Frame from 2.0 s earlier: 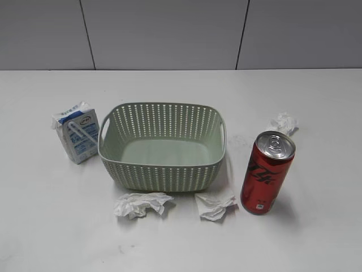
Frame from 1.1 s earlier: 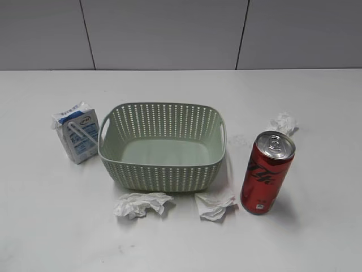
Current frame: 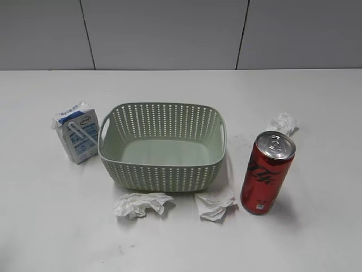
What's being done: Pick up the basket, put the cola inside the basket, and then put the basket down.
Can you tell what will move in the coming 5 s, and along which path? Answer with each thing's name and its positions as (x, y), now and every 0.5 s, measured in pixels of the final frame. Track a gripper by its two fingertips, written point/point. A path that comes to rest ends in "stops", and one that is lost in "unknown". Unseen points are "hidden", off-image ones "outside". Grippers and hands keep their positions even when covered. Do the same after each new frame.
green plastic basket: (162, 147) (162, 147) (162, 147) (162, 147) (162, 147) (162, 147) (163, 147) (167, 146) (171, 145) (165, 136) (160, 126)
crumpled white tissue: (215, 205) (215, 205) (215, 205) (215, 205) (215, 205) (215, 205) (215, 204) (215, 201) (216, 199) (216, 196) (217, 193)
robot's left gripper: outside outside (4, 85)/(41, 87) (72, 112)/(106, 115) (87, 134)/(117, 138) (97, 151)/(125, 154) (103, 157)/(128, 159) (119, 155)/(122, 155) (120, 150)/(120, 150) (122, 131)/(122, 131) (103, 118)/(103, 118)

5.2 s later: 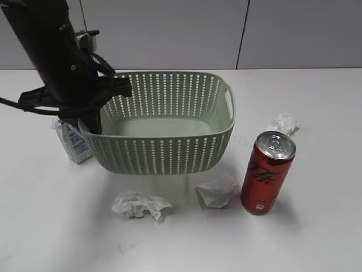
green plastic basket: (157, 122) (131, 153) (125, 163) (124, 169) (123, 172) (125, 169) (126, 166) (128, 164) (140, 150) (163, 138) (163, 137)
red cola can: (268, 173) (268, 173) (268, 173) (268, 173) (268, 173) (268, 173) (268, 173) (283, 160) (283, 82) (266, 39) (237, 73)
robot's left gripper: (95, 136)/(95, 136) (58, 170)/(58, 170) (64, 177)/(64, 177) (63, 189)/(63, 189) (65, 184)/(65, 184) (68, 180)/(68, 180) (68, 180)/(68, 180) (69, 179)/(69, 179) (83, 164)/(83, 164) (109, 150)/(109, 150) (112, 141)/(112, 141)
robot's right gripper: outside outside outside (260, 118)/(304, 116) (241, 140)/(283, 140) (239, 168)/(281, 169) (243, 168)/(277, 169) (258, 157)/(293, 154) (258, 68)/(294, 62) (236, 16)/(273, 13) (180, 97)/(211, 84)

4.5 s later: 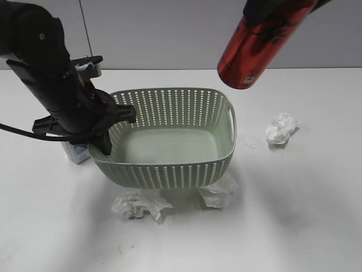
green plastic basket: (163, 138) (163, 137) (164, 136) (164, 139) (164, 143) (170, 135) (185, 120) (193, 84) (186, 110) stops
red cola can: (267, 37) (238, 72) (209, 107) (187, 128) (169, 140) (170, 139) (186, 113) (195, 73) (189, 100) (190, 102) (190, 104)
robot's left gripper: (108, 150)/(108, 150) (112, 141)/(112, 141) (109, 144)/(109, 144) (109, 144)/(110, 144) (109, 145)/(110, 145) (115, 139)/(115, 139) (130, 124)/(130, 124) (143, 94)/(144, 94) (139, 119)/(140, 119) (139, 119)/(154, 116) (130, 65)/(161, 56)
robot's right gripper: (238, 15)/(276, 12) (180, 95)/(211, 83) (175, 114)/(200, 98) (166, 117)/(190, 101) (149, 63)/(182, 45) outside outside outside outside stops

